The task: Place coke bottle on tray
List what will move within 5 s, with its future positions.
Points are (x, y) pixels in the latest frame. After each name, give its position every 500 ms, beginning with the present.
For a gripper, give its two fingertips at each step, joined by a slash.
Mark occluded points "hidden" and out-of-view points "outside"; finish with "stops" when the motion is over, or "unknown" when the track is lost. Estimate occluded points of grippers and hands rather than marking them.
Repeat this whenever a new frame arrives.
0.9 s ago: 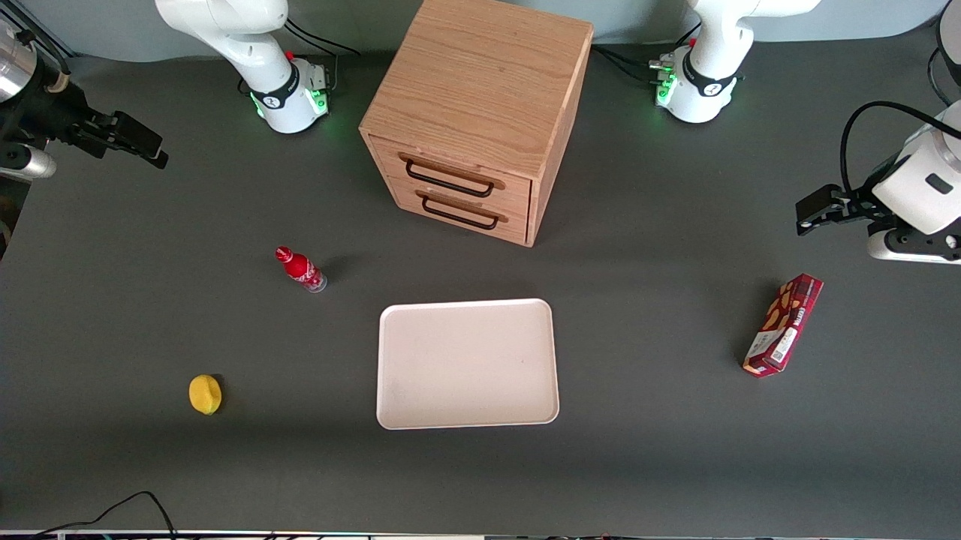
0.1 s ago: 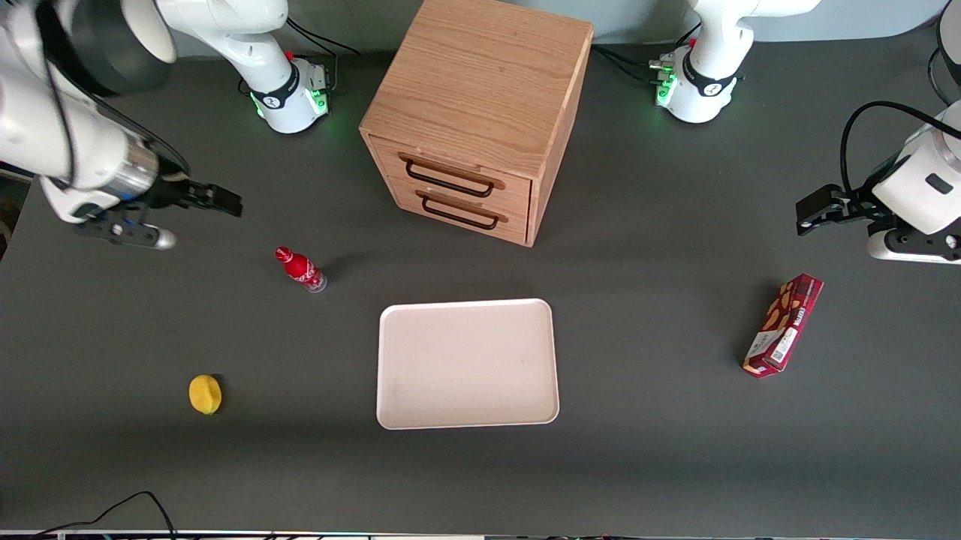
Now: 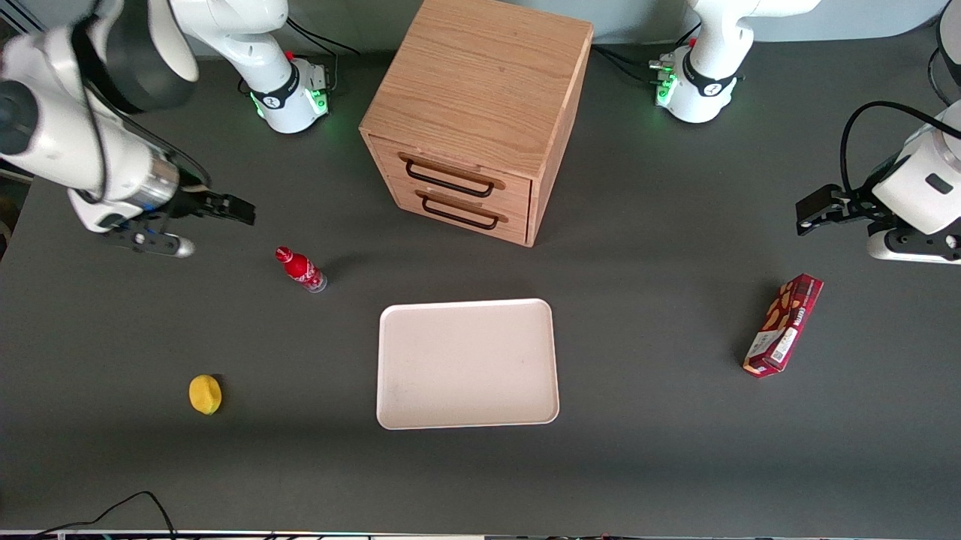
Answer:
red coke bottle: (302, 270) (302, 270) (302, 270) (302, 271) (287, 265) (255, 256) (322, 318) (386, 378) (391, 389) stops
gripper: (206, 212)/(252, 220) (257, 241)/(297, 246) (267, 260)/(304, 264) (280, 266)/(296, 268) (262, 257)/(279, 259) (201, 235)/(223, 238) (311, 314)/(329, 324) (371, 374)/(385, 385) (370, 380)/(385, 392) (369, 378)/(389, 395) (319, 331)/(364, 355)

